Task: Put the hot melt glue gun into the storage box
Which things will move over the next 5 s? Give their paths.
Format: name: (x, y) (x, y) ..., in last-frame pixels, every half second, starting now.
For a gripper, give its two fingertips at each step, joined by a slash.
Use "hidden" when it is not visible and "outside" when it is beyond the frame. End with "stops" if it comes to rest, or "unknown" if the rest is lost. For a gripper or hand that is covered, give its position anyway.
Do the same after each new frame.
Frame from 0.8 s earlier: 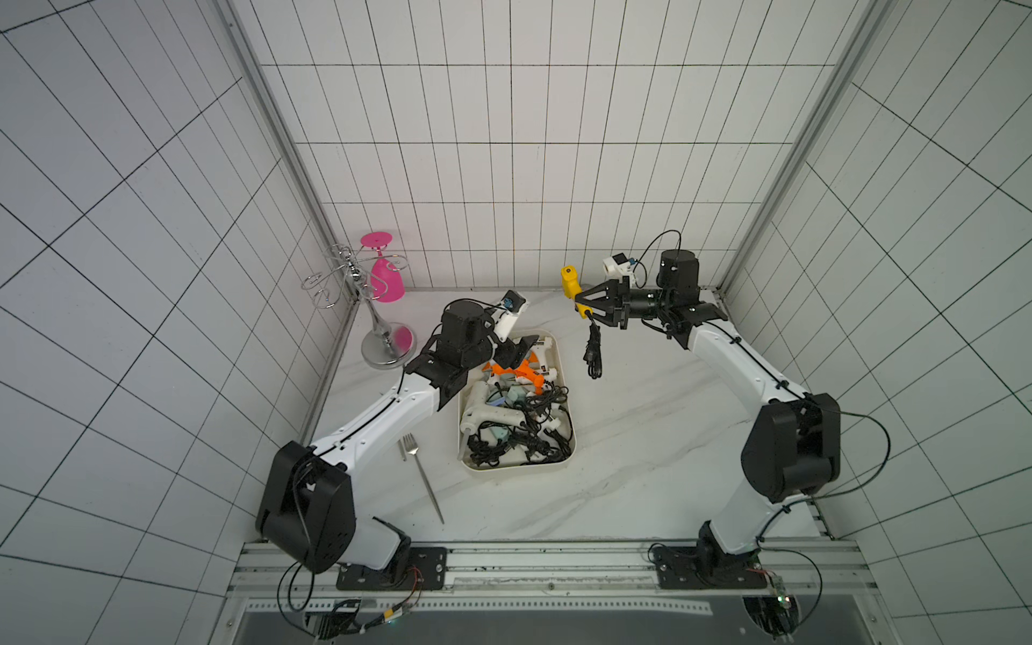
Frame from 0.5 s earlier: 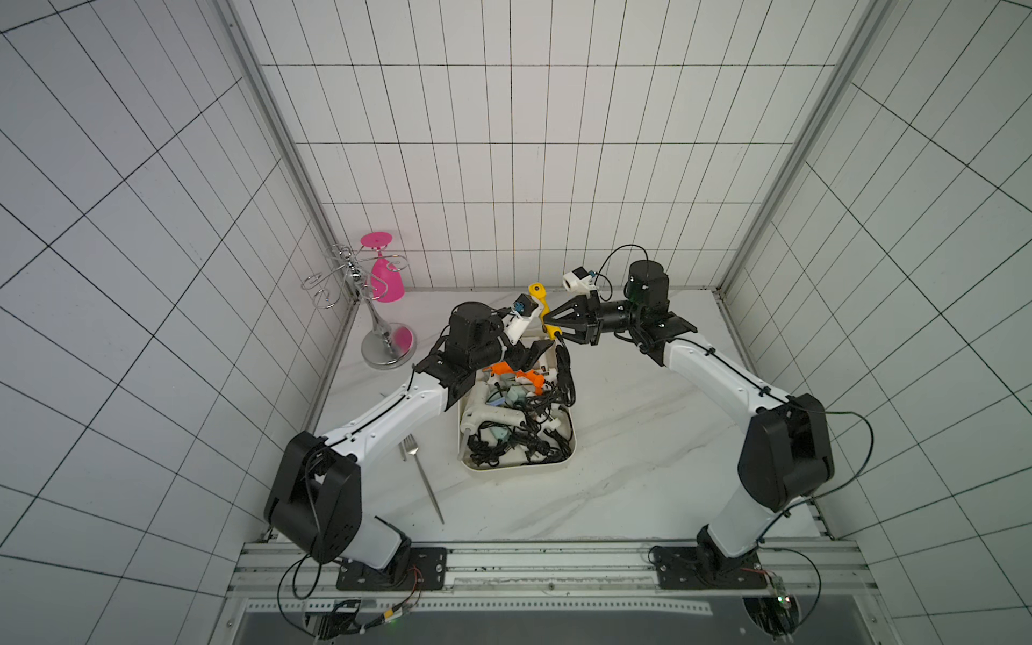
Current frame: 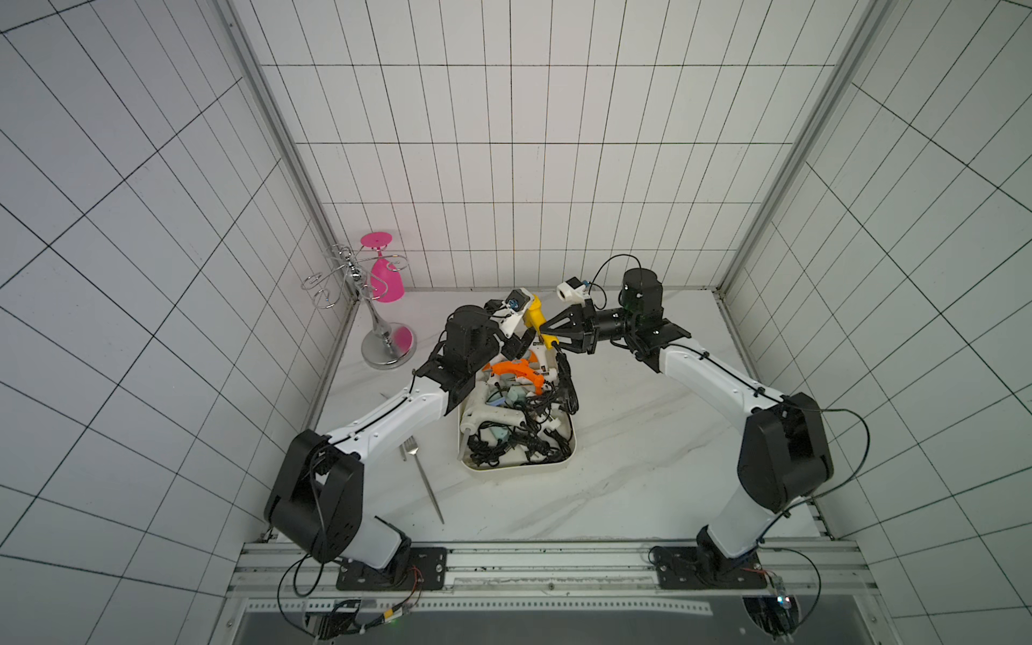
yellow glue gun: (540, 322) (540, 329) (522, 368) (509, 387) (505, 392) stops
robot's left gripper: (514, 302)/(538, 323) (527, 316)/(537, 327) (499, 366)/(510, 376) (480, 397)/(491, 405) (475, 404)/(487, 411) (465, 404)/(488, 414) (463, 376)/(490, 382) (468, 392)/(493, 396) (467, 402)/(492, 404) (467, 402)/(492, 404) (463, 354)/(494, 356)
robot's right gripper: (539, 330)/(539, 339) (541, 335)/(540, 348) (594, 333)/(604, 348) (574, 364)/(582, 365) (544, 400)/(547, 399) (560, 409)/(563, 408) (549, 419)/(552, 418) (558, 395)/(560, 394) (541, 421)/(542, 420) (538, 426)/(541, 425) (556, 374)/(587, 364)

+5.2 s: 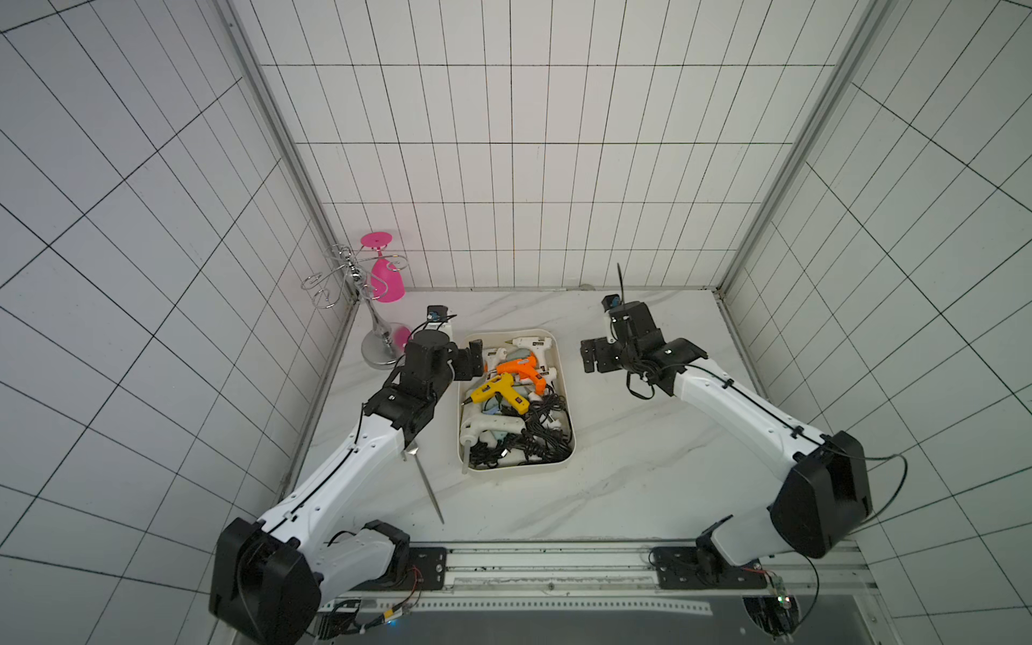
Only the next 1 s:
robot's left gripper: (441, 344)/(479, 343) (387, 378)/(424, 370) (388, 369)/(426, 362)
robot's right gripper: (584, 351)/(623, 344) (691, 357)/(731, 372) (680, 369)/(719, 378)

